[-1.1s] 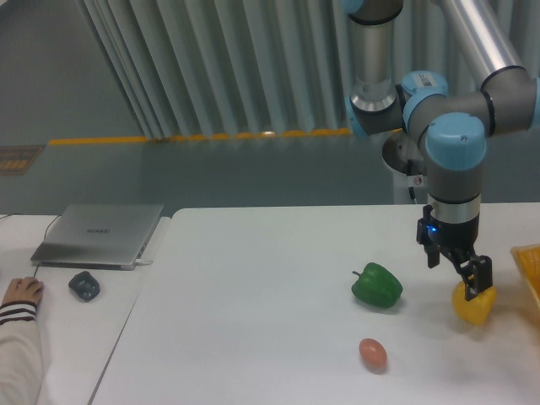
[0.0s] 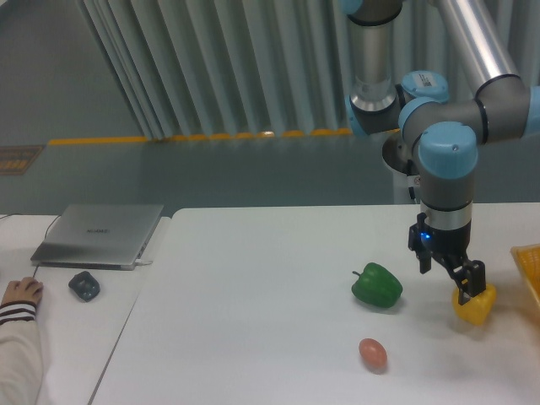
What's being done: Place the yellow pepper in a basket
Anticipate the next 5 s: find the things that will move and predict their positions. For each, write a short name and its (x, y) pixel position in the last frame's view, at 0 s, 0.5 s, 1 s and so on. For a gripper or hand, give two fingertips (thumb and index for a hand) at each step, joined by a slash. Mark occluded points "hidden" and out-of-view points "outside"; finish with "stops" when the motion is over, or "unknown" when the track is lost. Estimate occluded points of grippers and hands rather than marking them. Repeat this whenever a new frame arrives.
yellow bell pepper: (473, 303) (473, 303) (473, 303) (473, 303) (473, 303) (478, 297) (485, 287) (493, 277) hidden hidden hidden
human hand: (8, 291)/(16, 279) (7, 290)/(17, 278) (2, 305)/(12, 294) (2, 304)/(10, 293) (2, 304)/(10, 293) (2, 304)/(10, 292) (2, 303)/(11, 292) (2, 303)/(12, 291) (2, 303)/(12, 291) (3, 302)/(13, 289) (2, 303)/(16, 289)
gripper: (463, 298)/(427, 271) (460, 302)/(425, 276) (478, 301)/(444, 275) (505, 298)/(463, 275) (499, 302)/(457, 280) (496, 307)/(458, 286) (480, 290)/(469, 283) (502, 273)/(489, 265) outside outside outside

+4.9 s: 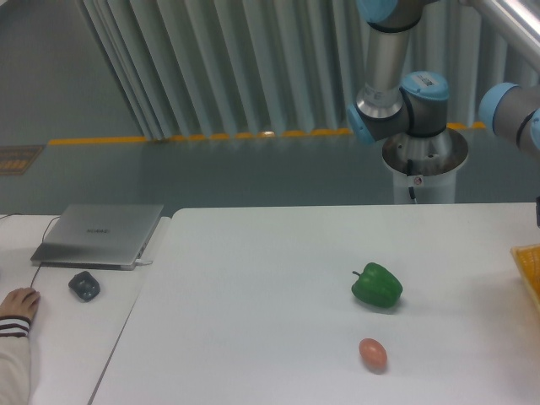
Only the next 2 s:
gripper: outside outside outside/(533, 250) (514, 275)/(483, 242) (474, 274)/(442, 243)

